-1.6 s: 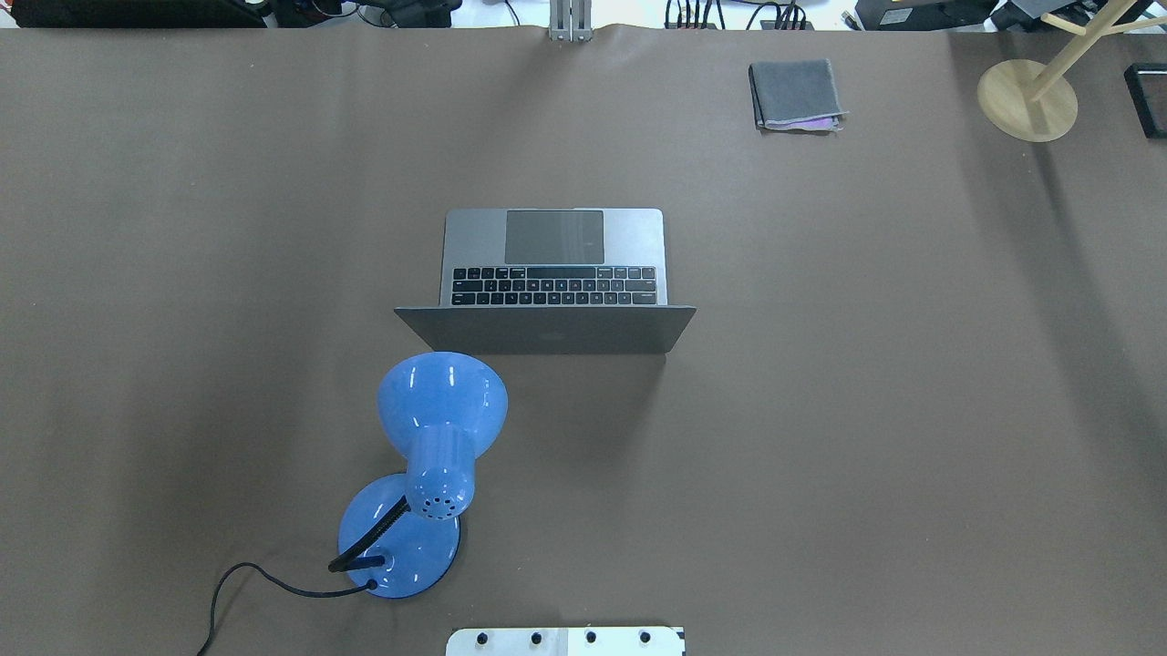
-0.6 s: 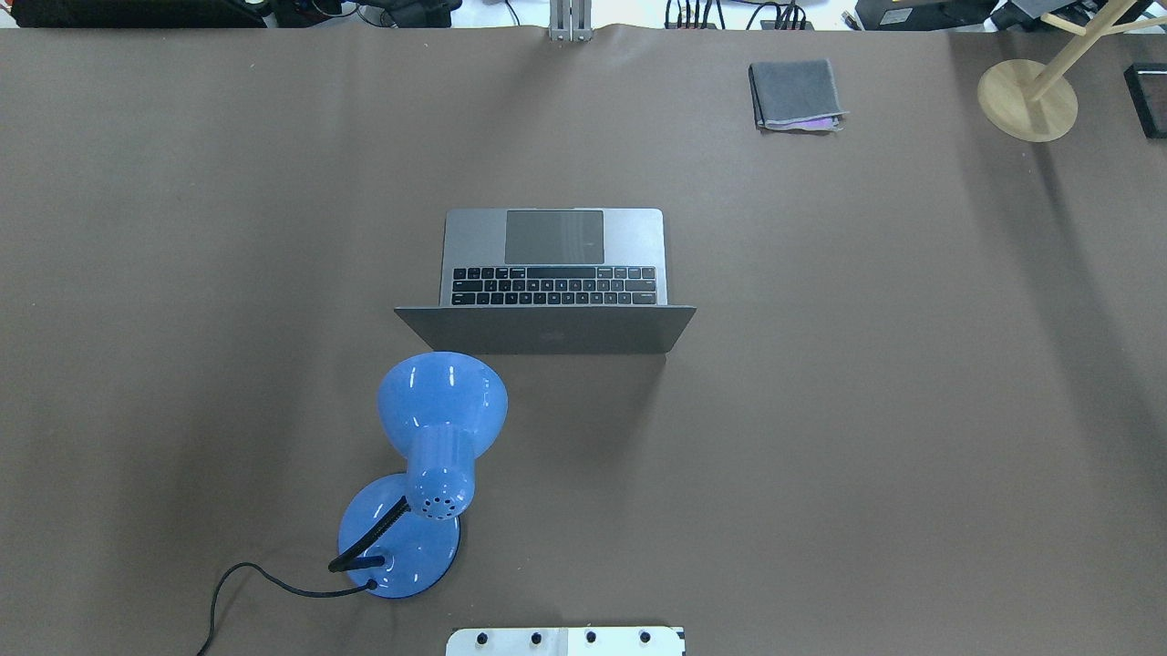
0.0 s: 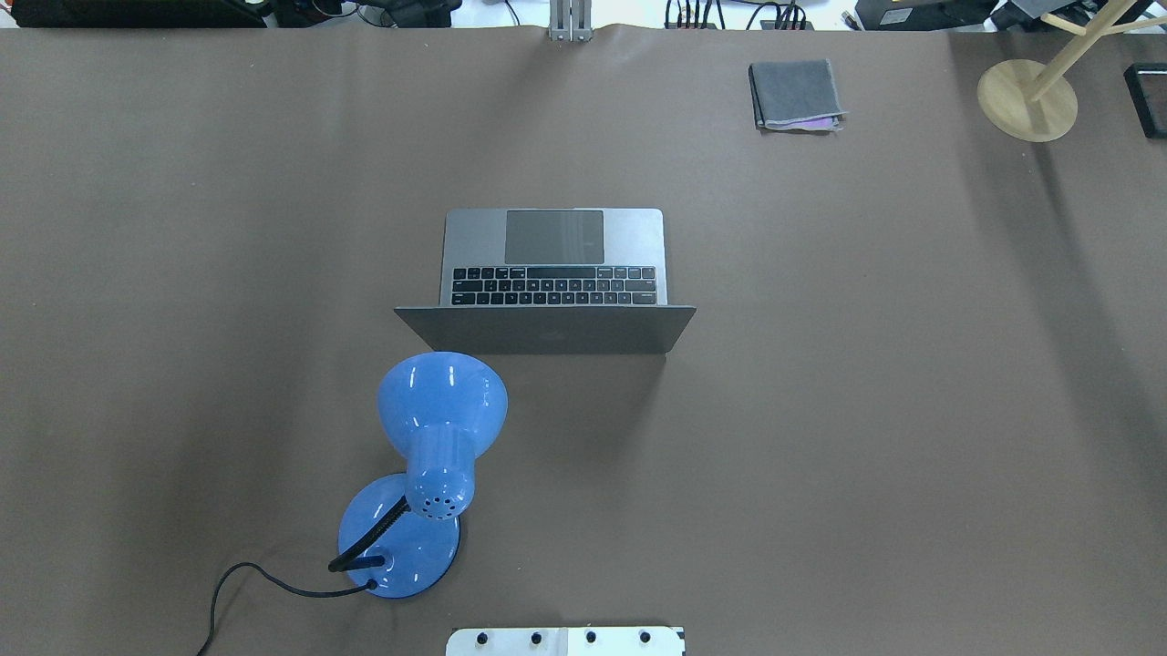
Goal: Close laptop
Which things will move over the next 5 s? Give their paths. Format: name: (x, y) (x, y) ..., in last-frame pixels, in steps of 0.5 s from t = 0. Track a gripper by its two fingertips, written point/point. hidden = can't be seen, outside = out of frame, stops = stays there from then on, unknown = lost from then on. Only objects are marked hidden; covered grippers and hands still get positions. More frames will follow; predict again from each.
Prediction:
robot's left gripper: outside outside outside outside outside outside outside (171, 181)/(232, 171) (271, 221)/(286, 218) (334, 281)/(334, 281) (383, 340)/(383, 340)
robot's right gripper: outside outside outside outside outside outside (1157, 147)/outside (1008, 158)/(1070, 171) (878, 210)/(929, 223) (817, 289)/(817, 289) (762, 339)/(762, 339)

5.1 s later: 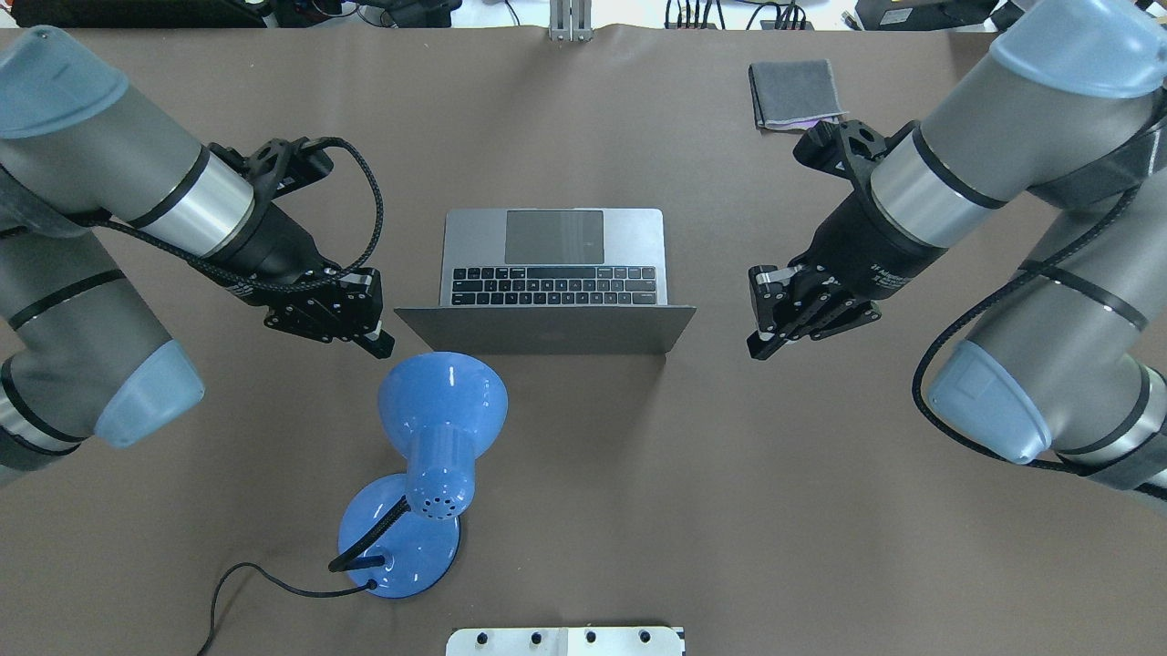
robot's left gripper: (390, 351)/(390, 351) (423, 395)/(423, 395) (441, 403)/(441, 403) (450, 379)/(450, 379) (462, 312)/(462, 312) (480, 254)/(480, 254) (484, 229)/(484, 229) (482, 223)/(482, 223) (488, 222)/(488, 222) (489, 221)/(489, 221) (464, 172)/(480, 170)
robot's right gripper: (752, 351)/(752, 351) (702, 382)/(702, 382) (668, 354)/(668, 354) (663, 316)/(663, 316) (660, 284)/(660, 284) (653, 242)/(653, 242) (630, 216)/(630, 216) (619, 196)/(619, 196) (616, 207)/(616, 207) (615, 209)/(615, 209) (627, 155)/(628, 155)

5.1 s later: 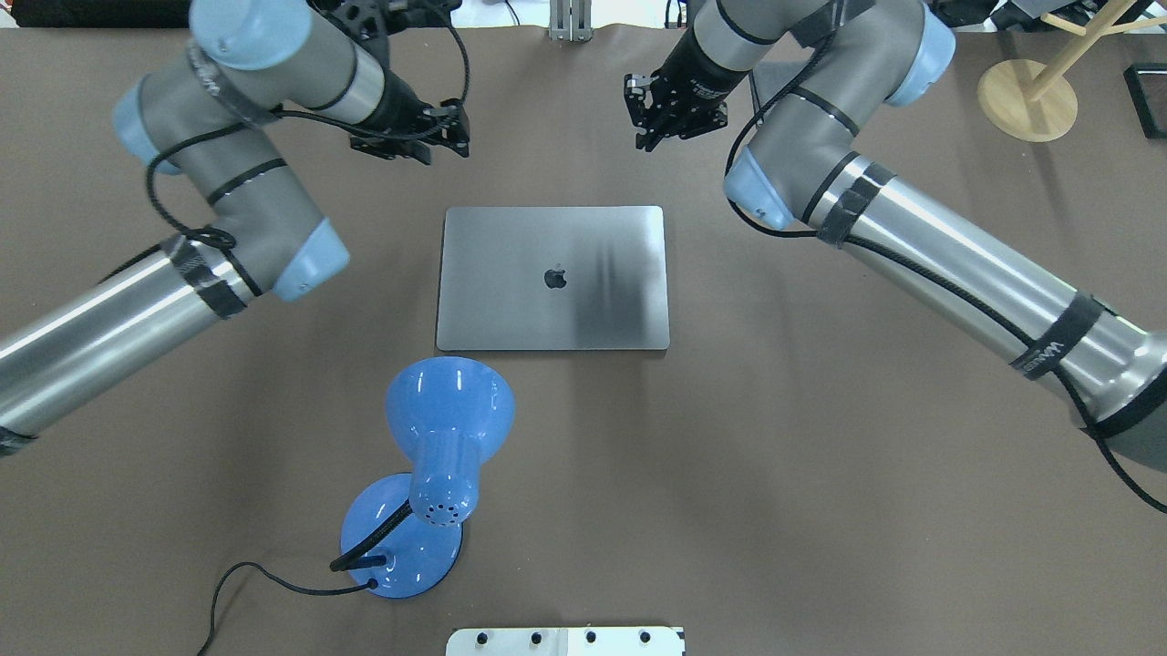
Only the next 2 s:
robot's left gripper: (433, 161)/(463, 155) (172, 108)/(240, 93) outside outside outside
robot's right gripper: (641, 144)/(646, 146) (796, 106)/(846, 116) (1020, 114)/(1088, 104) (1165, 164)/outside outside

